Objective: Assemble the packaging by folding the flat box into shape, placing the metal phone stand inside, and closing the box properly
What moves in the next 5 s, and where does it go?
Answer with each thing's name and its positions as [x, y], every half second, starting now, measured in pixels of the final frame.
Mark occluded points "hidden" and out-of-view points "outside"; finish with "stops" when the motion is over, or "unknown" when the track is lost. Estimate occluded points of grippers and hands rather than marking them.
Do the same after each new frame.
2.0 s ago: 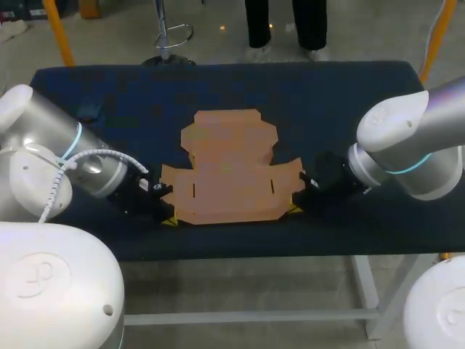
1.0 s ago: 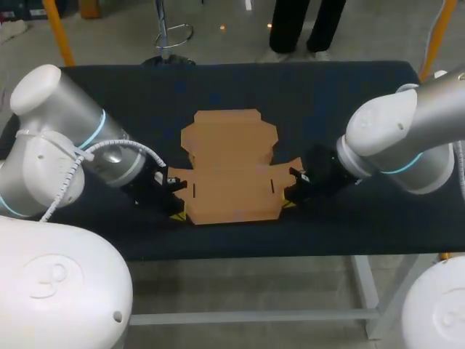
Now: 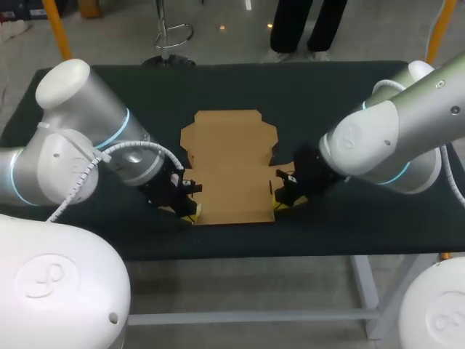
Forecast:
robot's left gripper: [191, 216] [195, 216] [199, 216] [204, 218] [205, 219] [204, 212] [189, 196] [176, 176] [166, 161] [171, 155] [166, 144]
robot's right gripper: [278, 205] [276, 206] [273, 208] [271, 212] [270, 218] [271, 212] [287, 195] [302, 171] [309, 160] [311, 154] [307, 141]

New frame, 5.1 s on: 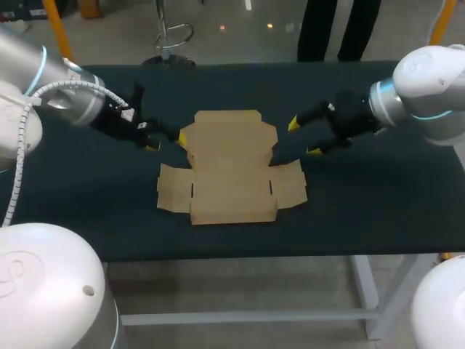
brown cardboard box: [231, 170] [231, 170] [231, 170] [231, 170] [231, 170] [228, 170] [225, 171] [222, 169] [227, 164] [232, 160] [234, 155]
robot's left gripper: [166, 142] [166, 136] [165, 136] [164, 137] [160, 138] [158, 141] [161, 141] [161, 142] [162, 139] [163, 138] [161, 132]
robot's right gripper: [304, 139] [293, 136] [287, 135] [282, 134] [274, 132] [266, 132] [268, 129] [260, 130] [266, 120] [276, 115] [276, 109]

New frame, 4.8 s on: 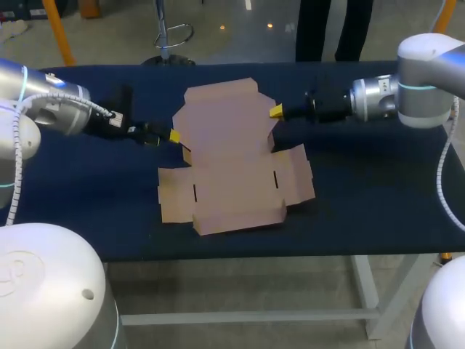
brown cardboard box: [233, 160] [235, 147] [233, 140] [230, 136] [226, 132] [224, 129] [224, 127] [224, 123] [225, 115] [229, 106] [230, 101]
robot's left gripper: [163, 139] [162, 131] [172, 115] [182, 102] [191, 99] [196, 97] [197, 95] [197, 93] [200, 84] [205, 74] [206, 71]
robot's right gripper: [275, 115] [281, 103] [281, 96] [279, 93] [274, 90] [274, 88] [272, 86] [275, 84] [291, 82] [305, 101] [308, 111]

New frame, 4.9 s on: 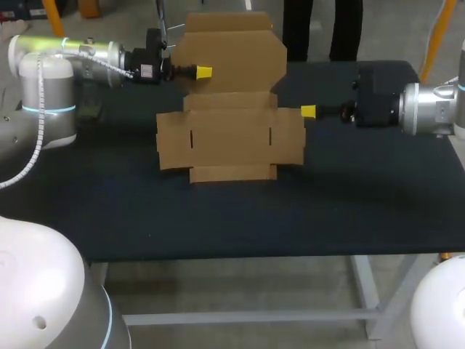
brown cardboard box: [230, 101] [230, 99] [230, 98] [236, 100] [239, 102] [239, 105] [238, 109] [238, 111] stops
robot's left gripper: [206, 71] [206, 71] [204, 68] [210, 67] [214, 77] [211, 80] [213, 82] [214, 85] [214, 85] [213, 85] [209, 88]
robot's right gripper: [308, 111] [305, 111] [296, 120] [298, 142] [296, 156] [290, 160] [279, 162] [270, 164] [266, 165] [253, 175] [245, 175]

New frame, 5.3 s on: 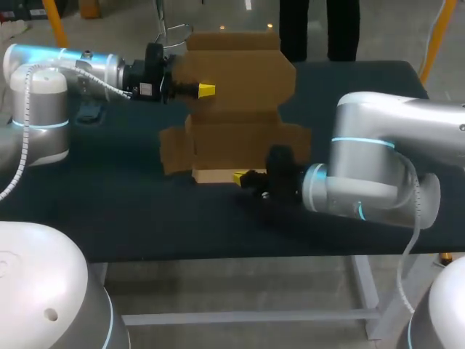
brown cardboard box: [235, 113] [235, 113] [235, 113] [235, 113] [235, 113] [235, 114] [236, 117] [237, 121] [238, 125] stops
robot's left gripper: [209, 88] [209, 88] [209, 88] [209, 88] [209, 88] [209, 89] [212, 94] [212, 104] [212, 112] [211, 116] [210, 118]

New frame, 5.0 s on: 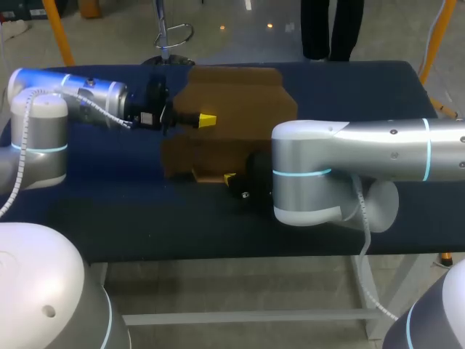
robot's right gripper: [231, 179] [231, 179] [231, 179] [231, 179] [229, 179] [230, 183] [244, 194] [265, 198] [285, 192] [306, 182] [320, 171]

